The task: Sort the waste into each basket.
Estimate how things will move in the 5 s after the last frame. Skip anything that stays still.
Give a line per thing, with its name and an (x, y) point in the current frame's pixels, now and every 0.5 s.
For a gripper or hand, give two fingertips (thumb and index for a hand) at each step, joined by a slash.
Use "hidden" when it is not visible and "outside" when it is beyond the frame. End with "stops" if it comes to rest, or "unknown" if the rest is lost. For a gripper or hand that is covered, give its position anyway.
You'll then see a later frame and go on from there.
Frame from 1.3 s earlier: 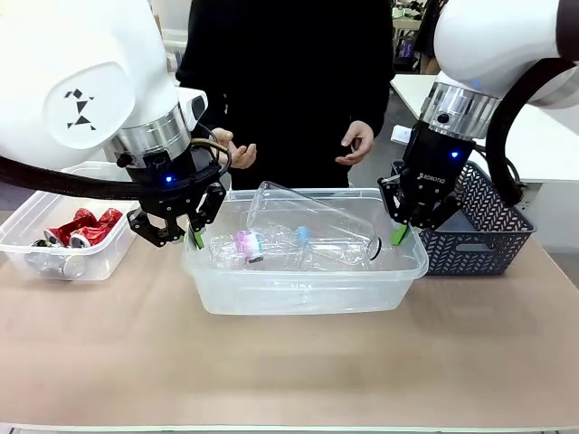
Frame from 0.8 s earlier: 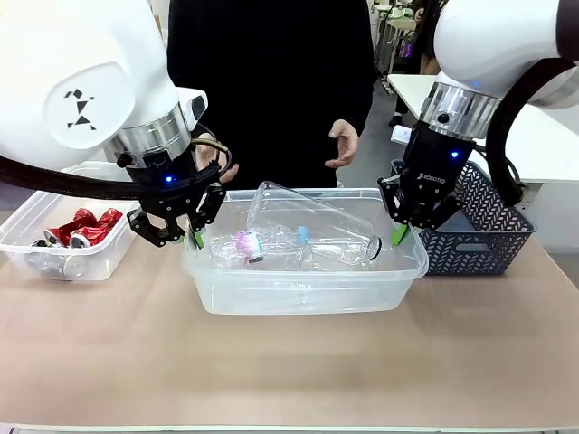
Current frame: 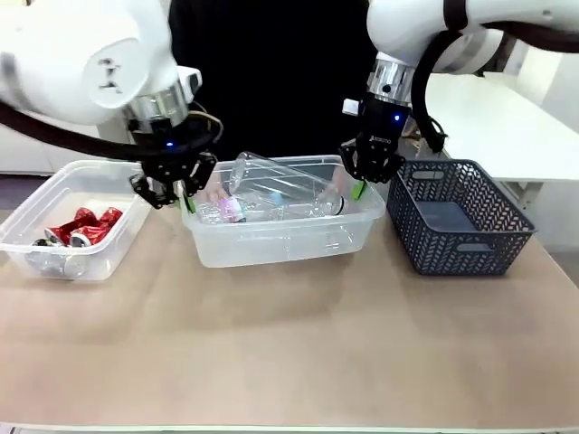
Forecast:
clear plastic bin with bottles: (283, 211) (279, 211) (280, 211) (283, 209) (282, 209) (280, 210) (278, 210) (278, 199) (254, 192) (205, 210) (183, 222)
large clear plastic bottle: (285, 185) (282, 185) (283, 185) (287, 186) (289, 187) (288, 189) (288, 190) (290, 179) (267, 176) (222, 203) (204, 220)
small bottle with blue cap: (240, 207) (237, 207) (238, 206) (243, 206) (245, 206) (245, 206) (244, 207) (249, 195) (241, 185) (225, 203) (220, 215)
hand on the left: (206, 168)/(222, 193) (204, 167)/(217, 195) (204, 166)/(217, 195) (209, 163)/(223, 194) (210, 163)/(226, 193) (209, 164)/(226, 193) (210, 164)/(226, 194) (217, 152)/(221, 182) (221, 142)/(213, 167) (213, 154)/(203, 169) outside
hand on the right: (344, 164)/(333, 188) (341, 163)/(327, 190) (341, 162)/(327, 190) (344, 158)/(328, 190) (346, 159)/(328, 192) (345, 162)/(327, 194) (344, 163)/(327, 195) (346, 156)/(333, 187) (317, 167)/(310, 208) (257, 180)/(259, 222) (266, 187)/(273, 216)
robot's left gripper: (192, 213)/(186, 215) (193, 208)/(186, 211) (192, 209)/(186, 211) (207, 201)/(188, 208) (218, 187)/(178, 202) (220, 183)/(171, 200) (221, 183)/(171, 200) (203, 156)/(155, 196) (71, 71)/(74, 142) (104, 96)/(93, 162) (95, 93)/(85, 160)
robot's right gripper: (361, 201)/(354, 200) (356, 199)/(348, 198) (355, 199)/(348, 198) (379, 189)/(359, 184) (396, 194)/(357, 182) (397, 196)/(354, 183) (398, 195)/(355, 181) (491, 174)/(475, 111) outside outside outside

